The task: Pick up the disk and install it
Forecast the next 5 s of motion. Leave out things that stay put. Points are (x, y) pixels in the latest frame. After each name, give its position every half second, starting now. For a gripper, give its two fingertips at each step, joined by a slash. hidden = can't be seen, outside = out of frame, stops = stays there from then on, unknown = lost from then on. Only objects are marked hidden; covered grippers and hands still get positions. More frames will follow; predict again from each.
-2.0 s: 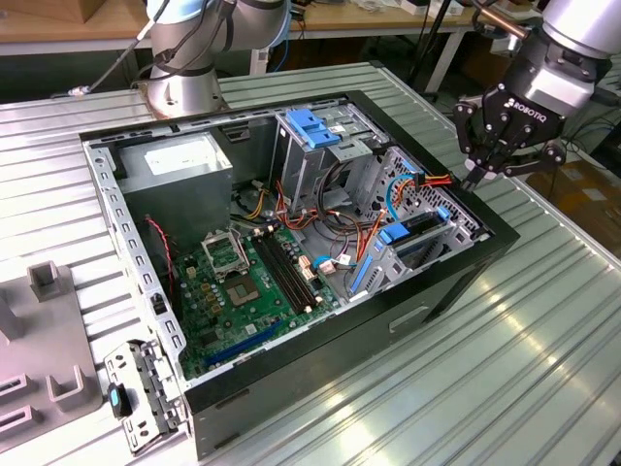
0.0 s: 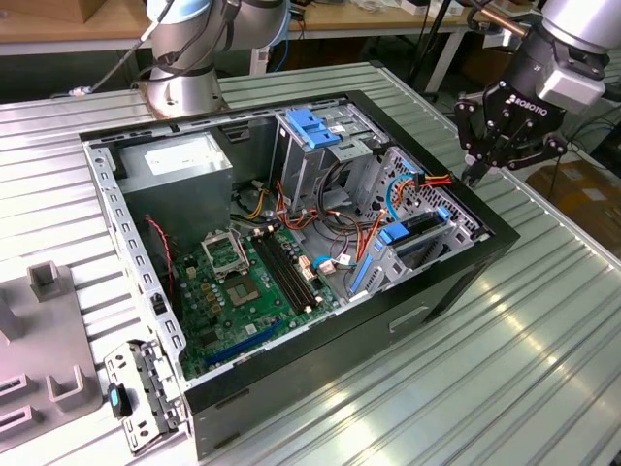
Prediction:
gripper: (467, 176)/(472, 179) (467, 175)/(473, 178) (462, 171)/(473, 175) (459, 169)/(470, 174) (455, 166)/(466, 170) (455, 166)/(466, 170) (455, 166)/(466, 170) (454, 166)/(465, 170) (451, 166)/(467, 172) (448, 168)/(464, 173) (446, 170)/(462, 174)

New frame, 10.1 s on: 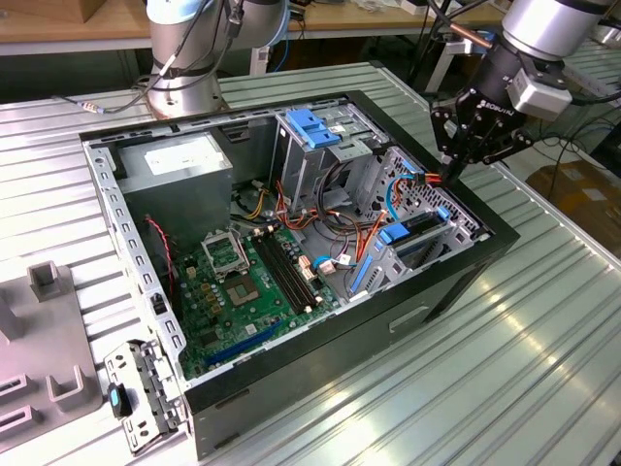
gripper: (445, 174)/(450, 175) (444, 174)/(448, 176) (443, 175)/(448, 176) (442, 175)/(447, 177) (440, 176)/(445, 177) (439, 176)/(444, 178) (439, 177)/(444, 179) (435, 178)/(440, 180) stops

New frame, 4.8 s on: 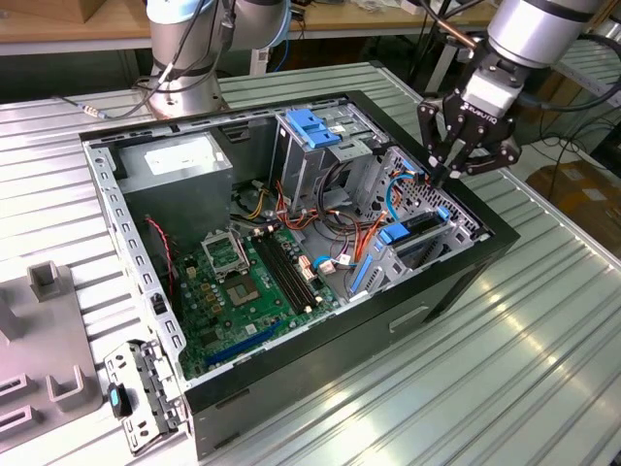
black SATA power connector: (435, 183) (435, 183) (433, 185) (431, 186) (429, 187) (427, 187) (425, 188) (425, 190) (426, 194) (428, 198) (430, 202)
gripper: (435, 179)/(439, 182) (434, 179)/(439, 182) (433, 181)/(437, 184) (433, 181)/(437, 184) (431, 182)/(435, 185) (431, 182)/(435, 185) (428, 183)/(432, 187) (428, 184)/(432, 188) (428, 188)/(432, 192) (428, 189)/(431, 192) (433, 195)/(437, 199)

